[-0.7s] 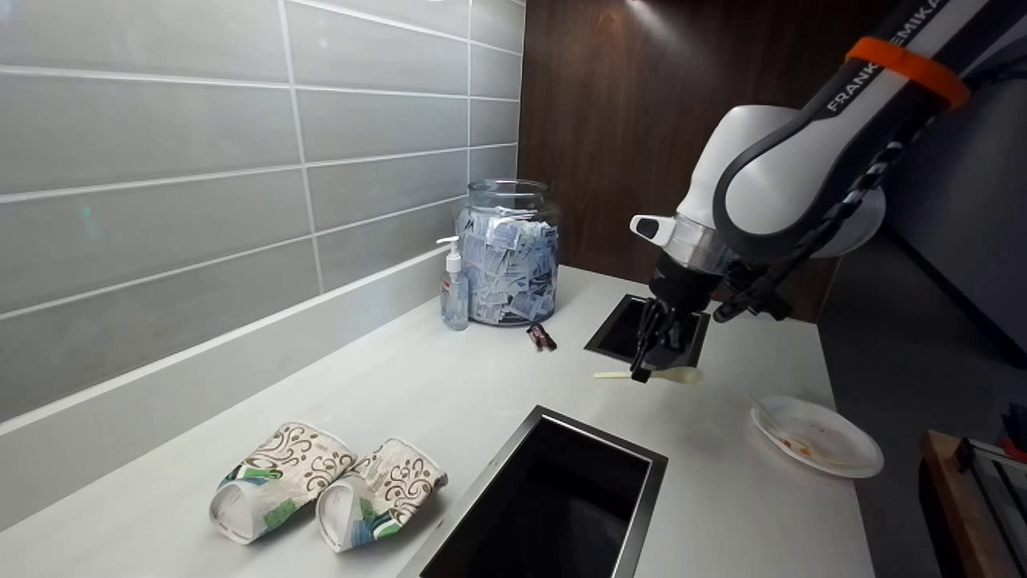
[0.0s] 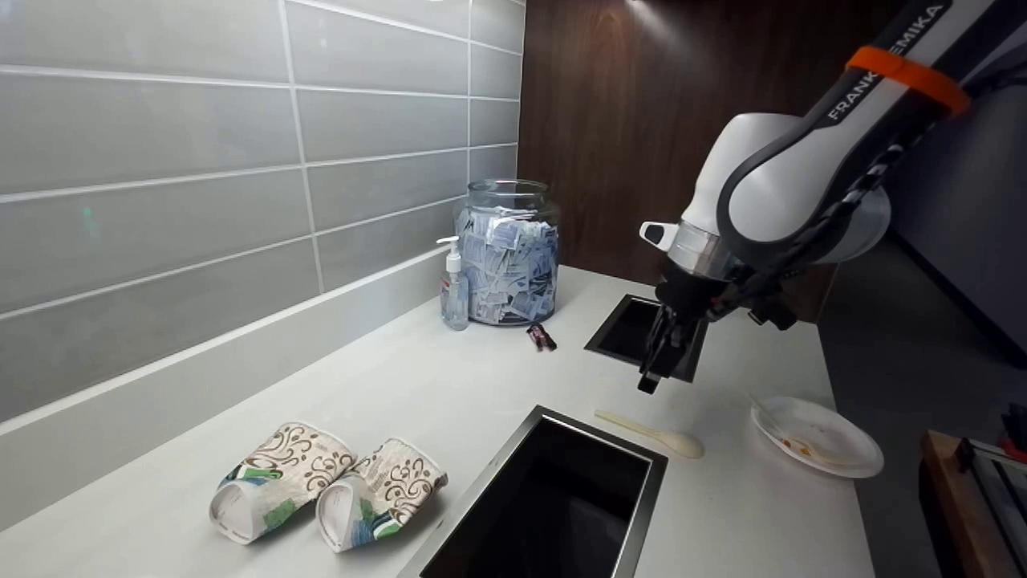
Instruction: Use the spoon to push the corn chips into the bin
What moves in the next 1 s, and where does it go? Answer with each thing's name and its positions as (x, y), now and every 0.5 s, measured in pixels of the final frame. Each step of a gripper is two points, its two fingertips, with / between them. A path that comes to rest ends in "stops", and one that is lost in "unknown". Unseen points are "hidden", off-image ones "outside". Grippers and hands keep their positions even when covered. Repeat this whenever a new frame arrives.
gripper: (644, 376)/(644, 391) (650, 360)/(647, 391) (655, 350)/(650, 386)

